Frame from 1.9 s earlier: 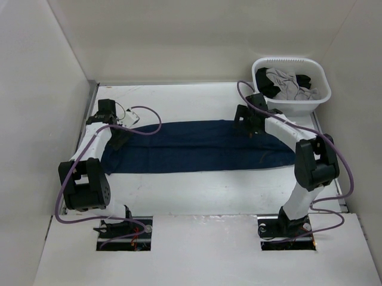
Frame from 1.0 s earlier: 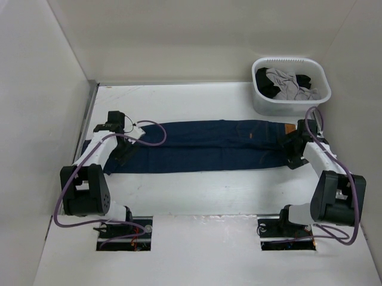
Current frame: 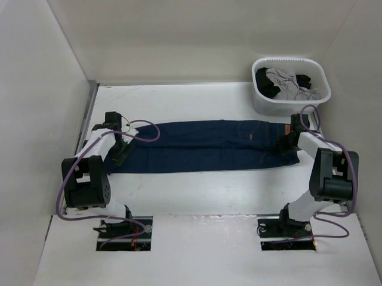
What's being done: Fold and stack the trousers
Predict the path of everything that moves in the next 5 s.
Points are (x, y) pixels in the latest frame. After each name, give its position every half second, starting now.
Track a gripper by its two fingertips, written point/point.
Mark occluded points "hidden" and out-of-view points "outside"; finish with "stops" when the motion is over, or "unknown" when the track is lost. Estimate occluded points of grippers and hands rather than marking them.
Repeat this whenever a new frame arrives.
dark blue jeans: (200, 147) (201, 147) (203, 148) (203, 150) (201, 150) (205, 154) (206, 159) (206, 160) (206, 158) (207, 157) (192, 155)
robot's left gripper: (105, 155)/(117, 164) (109, 167)/(118, 174) (101, 161)/(102, 161) (88, 145)/(89, 146) (86, 103)/(87, 104) (84, 150)/(85, 151) (85, 164)/(86, 165) (77, 154)/(87, 166) (86, 150)/(95, 160) (108, 143)/(115, 155) (122, 137)/(127, 149)
robot's right gripper: (277, 148)/(277, 148) (280, 144)/(280, 144) (287, 139)/(287, 139) (299, 141)/(299, 141) (294, 145)/(294, 145) (293, 161)/(293, 161) (292, 169)/(293, 173) (284, 169)/(288, 188) (286, 165)/(288, 171) (292, 163)/(292, 163) (261, 117)/(261, 117)

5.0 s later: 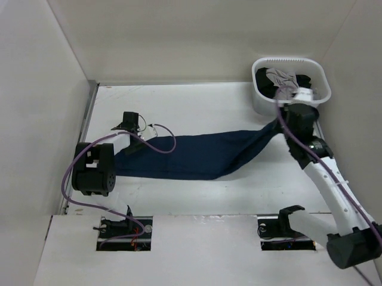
dark blue jeans: (192, 154) (182, 158) (184, 155) (182, 154) (178, 158) (190, 155) (227, 147) (236, 147) (228, 150) (220, 153) (207, 153)
robot's left gripper: (122, 137)/(127, 149) (120, 136)/(126, 148) (118, 135)/(125, 147) (116, 134)/(124, 146) (114, 132)/(123, 144) (105, 128)/(117, 139) (104, 133)/(116, 143) (116, 133)/(127, 144) (109, 133)/(121, 143) (147, 128)/(157, 140) (119, 127)/(133, 135)
robot's right gripper: (278, 117)/(278, 117) (197, 146)/(197, 146) (214, 133)/(214, 133) (184, 161)/(185, 160) (190, 151)/(206, 145) (224, 153)/(237, 159) (267, 135)/(267, 135) (223, 132)/(223, 132) (178, 158)/(195, 152) (245, 147)/(264, 153) (236, 156)/(242, 158)

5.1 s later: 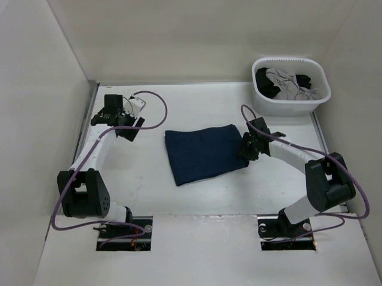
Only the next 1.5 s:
robot's left gripper: (119, 127)/(133, 135) (105, 127)/(121, 134) (94, 126)/(112, 132) (69, 123)/(90, 123)
robot's right gripper: (236, 156)/(241, 158) (225, 163)/(232, 167) (267, 126)/(287, 135) (320, 125)/(339, 142)

